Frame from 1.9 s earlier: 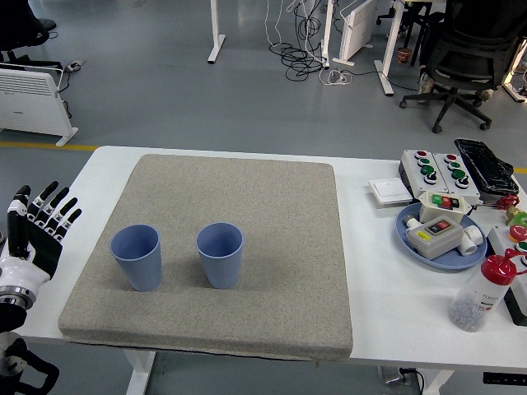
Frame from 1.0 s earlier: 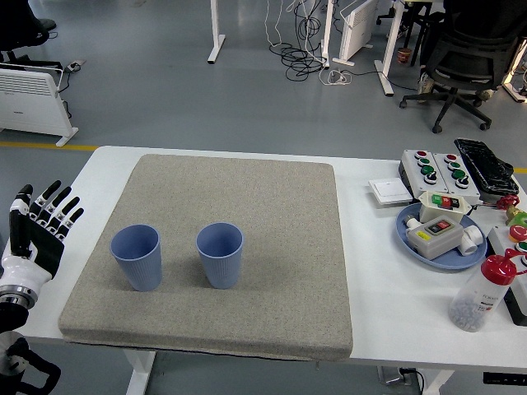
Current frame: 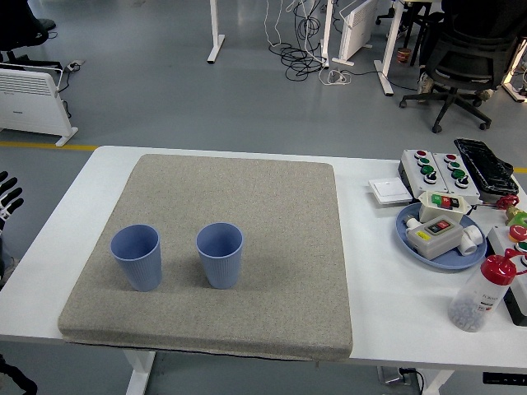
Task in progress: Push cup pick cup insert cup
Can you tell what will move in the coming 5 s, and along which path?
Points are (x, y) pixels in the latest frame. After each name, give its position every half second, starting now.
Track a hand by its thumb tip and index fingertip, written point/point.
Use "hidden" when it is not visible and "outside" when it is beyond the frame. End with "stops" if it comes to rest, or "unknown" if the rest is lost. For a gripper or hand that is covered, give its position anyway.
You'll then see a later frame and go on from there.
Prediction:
blue ribbed cup: (137, 258) (137, 258) (137, 258) (137, 258) (137, 258) (137, 255) (138, 248) (142, 238) (146, 228) (146, 216) (144, 211)
black and white robot hand: (0, 185)/(6, 174) (0, 221)/(11, 222) (68, 265)/(86, 273) (111, 273)/(123, 280) (134, 272)/(143, 278) (142, 270)/(151, 275) (143, 262)/(150, 267) (151, 250)/(156, 256) (159, 239)/(163, 244) (157, 223)/(160, 228) (153, 216)/(154, 221)

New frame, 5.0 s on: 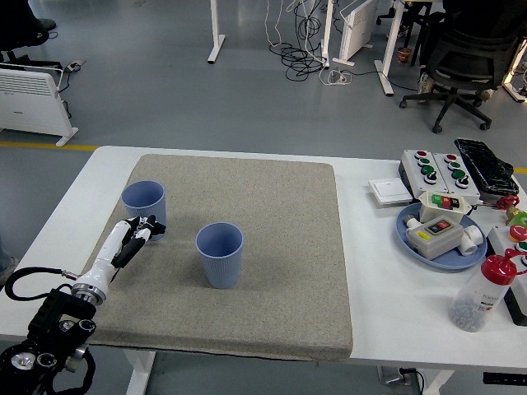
blue ribbed cup: (220, 255) (220, 255) (220, 255) (220, 255) (220, 255) (220, 255) (220, 255) (220, 255) (218, 253) (213, 241) (195, 194)
black and white robot hand: (153, 216)/(154, 221) (154, 209)/(156, 215) (150, 203)/(153, 209) (144, 198)/(148, 204) (202, 202)/(199, 186) (230, 249)/(230, 198) (229, 272)/(237, 213) (222, 272)/(235, 222) (222, 268)/(236, 222) (217, 255)/(231, 209) (199, 207)/(212, 161)

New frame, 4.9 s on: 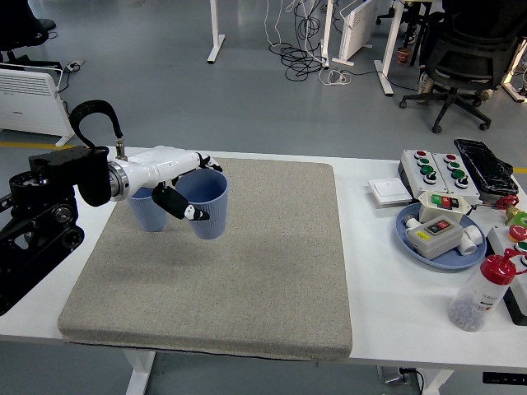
blue ribbed cup: (203, 203) (159, 156) (133, 144) (129, 154) (132, 163) (137, 173) (142, 188) (144, 195) stops
black and white robot hand: (207, 217)/(221, 170) (168, 168)/(173, 122) (143, 154)/(143, 111) (139, 162)/(138, 121) (141, 170)/(140, 130) (146, 179)/(145, 139) (153, 179)/(145, 131) (127, 113)/(118, 89) (75, 97)/(87, 94) (46, 162)/(72, 159) (47, 198)/(75, 193)

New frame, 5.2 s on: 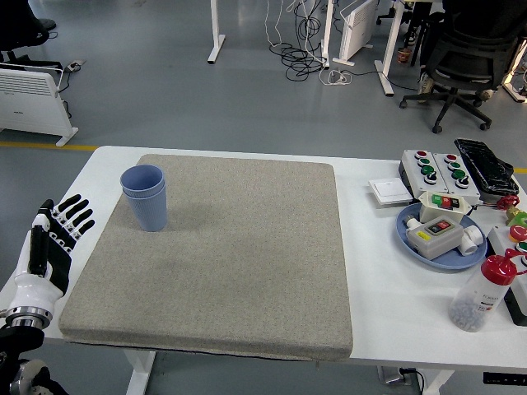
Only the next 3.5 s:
black and white robot hand: (50, 202)/(79, 197) (52, 202)/(81, 197) (51, 201)/(77, 194) (50, 199)/(75, 192) (60, 201)/(85, 195) (77, 208)/(101, 204) (87, 212)/(106, 207) (89, 211)/(105, 205)

